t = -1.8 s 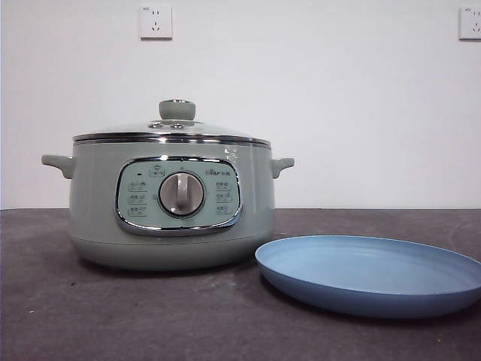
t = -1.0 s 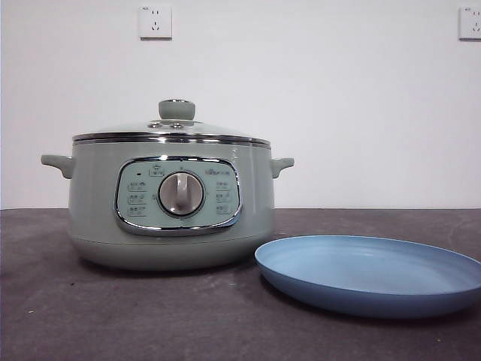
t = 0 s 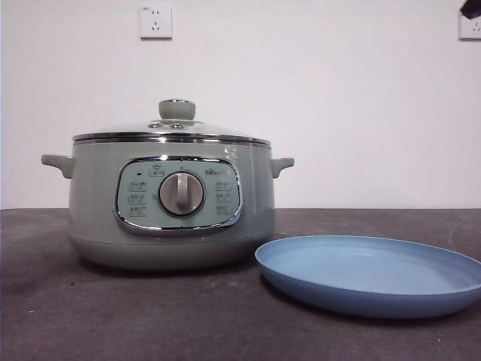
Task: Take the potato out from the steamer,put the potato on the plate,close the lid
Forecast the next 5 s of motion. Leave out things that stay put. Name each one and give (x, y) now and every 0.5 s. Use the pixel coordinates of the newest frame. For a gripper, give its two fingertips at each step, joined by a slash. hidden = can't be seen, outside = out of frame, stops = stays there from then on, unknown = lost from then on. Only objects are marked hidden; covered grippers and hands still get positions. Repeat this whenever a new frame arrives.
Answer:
glass steamer lid: (172, 126) (172, 126) (172, 126) (172, 126) (172, 126) (172, 126) (172, 126) (172, 126) (172, 126) (171, 121) (143, 48)
left gripper: outside outside outside outside (107, 26)/(143, 0) (148, 82)/(191, 62) (158, 115)/(206, 101) (160, 119)/(203, 110) (164, 118)/(197, 113) (163, 111)/(194, 107) (131, 31)/(165, 22)
right gripper: (460, 9)/(466, 17) (448, 3)/(454, 7) (465, 33)/(472, 39) (468, 39)/(476, 44) (468, 39)/(476, 44) (468, 39)/(476, 44) (467, 38)/(476, 43) (465, 37)/(474, 42) (464, 37)/(474, 41) (458, 32)/(467, 38) (419, 4)/(429, 27)

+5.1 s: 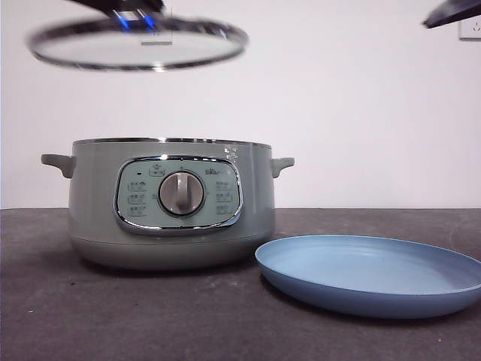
glass steamer lid: (139, 38) hidden hidden hidden hidden hidden hidden hidden (75, 3) (124, 62) (168, 118)
orange-brown potato: hidden hidden hidden hidden hidden (258, 18) (348, 58) (373, 207) (375, 254) stops
left gripper: (126, 20)/(161, 11) outside outside outside outside outside outside outside outside (131, 58)/(165, 55) (161, 107)/(193, 104)
right gripper: (413, 0)/(424, 26) (269, 7)/(312, 54) (172, 86)/(235, 118) (155, 163)/(212, 172) (165, 172)/(206, 179) (215, 42)/(267, 48) (311, 49)/(372, 39) (332, 191)/(392, 184) (329, 241)/(396, 237) (336, 129)/(407, 146) (448, 32)/(478, 52)

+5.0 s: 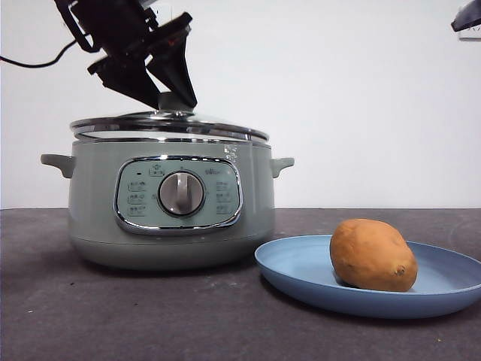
left gripper: (162, 110)/(195, 106) (166, 118)/(198, 114) (159, 113)/(207, 99) outside outside outside outside outside outside outside outside
right gripper: (453, 29)/(479, 49) (456, 32)/(479, 52) (458, 35)/(479, 55) (453, 54)/(479, 67) (438, 39)/(454, 48) (431, 29)/(440, 36) stops

